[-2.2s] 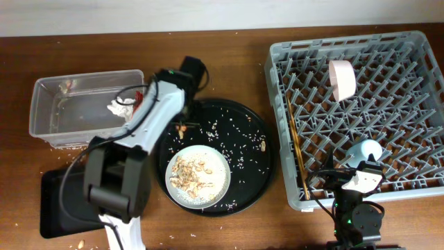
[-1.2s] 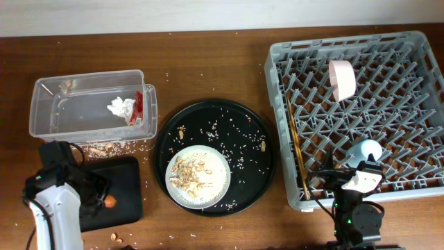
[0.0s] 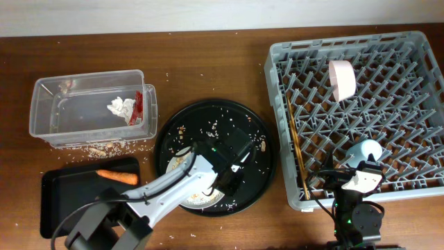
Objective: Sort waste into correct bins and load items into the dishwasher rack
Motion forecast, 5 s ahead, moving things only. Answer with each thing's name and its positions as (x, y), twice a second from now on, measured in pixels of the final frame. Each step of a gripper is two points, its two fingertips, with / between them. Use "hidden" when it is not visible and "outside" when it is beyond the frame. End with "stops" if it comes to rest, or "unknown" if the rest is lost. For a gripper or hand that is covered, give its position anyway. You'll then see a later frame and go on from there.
pale grey plate: (198, 176) (191, 162) (185, 148) (165, 150) (128, 175) (117, 185) (112, 182) (107, 177) (93, 178) (101, 145) (146, 99)
rice and peanut shell scraps: (194, 176) (187, 162) (180, 148) (161, 151) (125, 177) (112, 192) (109, 199) stops
robot's left gripper: (221, 181)/(233, 187) (224, 192)/(225, 193) (227, 161)/(227, 161) (200, 163)/(200, 163) (163, 164)/(163, 164) (145, 176)/(145, 176) (131, 171)/(131, 171) (109, 173)/(109, 173) (105, 172)/(105, 172) (109, 172)/(109, 172) (150, 97)/(150, 97)

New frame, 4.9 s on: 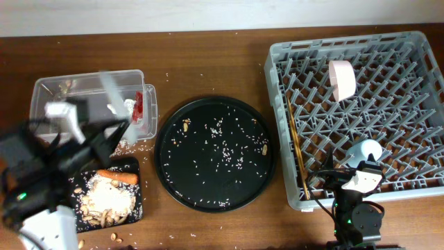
pale grey plate: (118, 107) (259, 67) (286, 90) (300, 106) stops
robot's left gripper: (128, 119)/(128, 119) (258, 82)/(258, 82) (288, 91)/(288, 91) (268, 101)/(287, 97) (169, 122)/(208, 127) (99, 139)/(148, 141) (119, 149)/(159, 154) (124, 157)/(162, 161) stops

